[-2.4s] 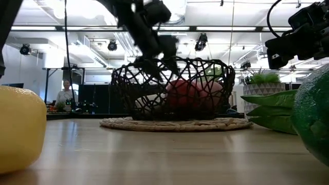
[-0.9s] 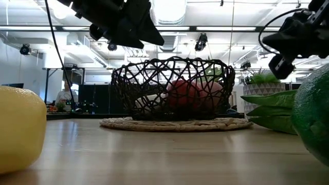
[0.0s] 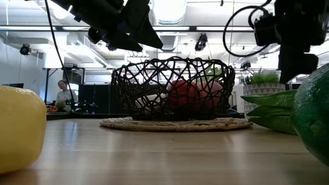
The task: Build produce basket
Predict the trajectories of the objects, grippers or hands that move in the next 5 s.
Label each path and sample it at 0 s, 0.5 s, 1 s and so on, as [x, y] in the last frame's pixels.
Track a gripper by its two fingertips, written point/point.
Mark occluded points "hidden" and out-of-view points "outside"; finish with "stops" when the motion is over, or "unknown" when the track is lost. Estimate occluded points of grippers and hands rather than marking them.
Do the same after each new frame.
green leafy vegetable: [288, 112] [288, 112] [289, 112] [290, 101] [298, 43] [297, 17] [280, 18] [277, 21] [260, 35] [227, 34] [179, 15]
robot's left gripper: [141, 48]/[160, 45] [136, 59]/[155, 55] [134, 63]/[152, 57] [134, 63]/[153, 56] [148, 35]/[164, 20] [191, 11]/outside outside outside outside [252, 21]/[254, 20] outside
robot's right gripper: [276, 49]/[277, 62] [279, 63]/[282, 74] [277, 87]/[286, 90] [267, 98]/[270, 99] [261, 28]/[261, 29] outside outside outside outside outside outside

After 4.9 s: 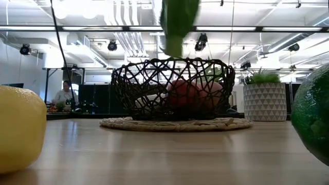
green leafy vegetable: [179, 10] [177, 32] [176, 53] [176, 64] [175, 71] [176, 73] stops
black wire basket: [173, 89] [173, 89] [173, 89] [173, 89] [166, 89] stops
round woven mat: [176, 124] [176, 124] [176, 124] [176, 124] [169, 124] stops
robot's left gripper: outside [170, 38]/[171, 38] [175, 63]/[176, 63] [177, 78]/[179, 77] [173, 78]/[181, 77] [169, 56]/[177, 53] [167, 76]/[170, 76] [174, 46]/[178, 45] [167, 28]/[171, 26] outside [81, 69]/[103, 20]

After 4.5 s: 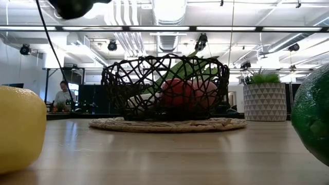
yellow lemon: [9, 129] [9, 129] [9, 129] [8, 129] [24, 120] [71, 101] [119, 82] [148, 74] [149, 81] [151, 88] [152, 92]
robot's left gripper: outside [81, 69]/[103, 20] [5, 100]/[63, 58] outside/[48, 113] outside/[17, 133] [61, 71]/[80, 43] [157, 32]/[166, 21] [147, 88]/[155, 87] [154, 94]/[164, 93] [155, 71]/[168, 61] [173, 27]/[186, 9]

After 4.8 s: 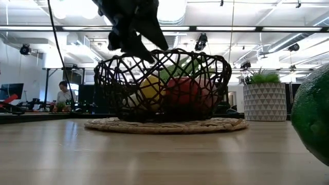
red-orange mango: hidden hidden hidden hidden hidden hidden hidden hidden [289, 16] [254, 1] [248, 5]
robot's left gripper: [153, 60]/[165, 49] outside [206, 29]/[227, 16] [206, 31]/[226, 19] [201, 42]/[219, 32] [200, 43]/[218, 34] [199, 44]/[218, 35] [199, 45]/[218, 35] [224, 21]/[246, 1] [242, 5]/outside [247, 0]/outside

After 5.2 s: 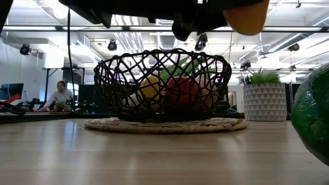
red-orange mango: [246, 6] [221, 11] [141, 45] [136, 68] [131, 79] [131, 82] stops
robot's left gripper: [246, 13]/outside [219, 22]/[231, 13] [135, 52]/[144, 51] [126, 90]/[136, 90] [123, 90]/[138, 86] [144, 40]/[152, 22] [207, 25]/outside [281, 9]/outside [313, 25]/outside outside [311, 108]/outside

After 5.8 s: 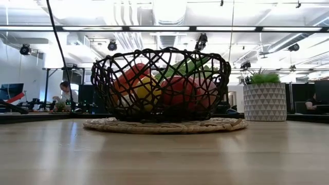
yellow lemon: [147, 93] [147, 93] [147, 93] [147, 93] [148, 93] [148, 93] [146, 93] [142, 93] [140, 93] stops
red-orange mango: [131, 82] [131, 82] [129, 84] [126, 87] [125, 87] [125, 87] [123, 87] [121, 87] stops
dark green avocado: hidden [152, 63] [152, 70] [152, 76] [152, 77] [147, 77] [141, 79] [137, 80] [135, 81] stops
red apple: [178, 94] [178, 94] [178, 94] [178, 94] [178, 94] [178, 94] [176, 94] [172, 94] stops
robot's left gripper: outside [153, 43]/[170, 40] [148, 68]/[165, 66] [146, 84]/[168, 82] [146, 61]/[167, 54] [139, 65]/[155, 65] [141, 46]/[156, 47] [137, 61]/[151, 66] [137, 60]/[152, 66] [143, 8]/outside outside
robot's right gripper: outside outside outside outside outside outside outside outside outside outside outside/[318, 2]

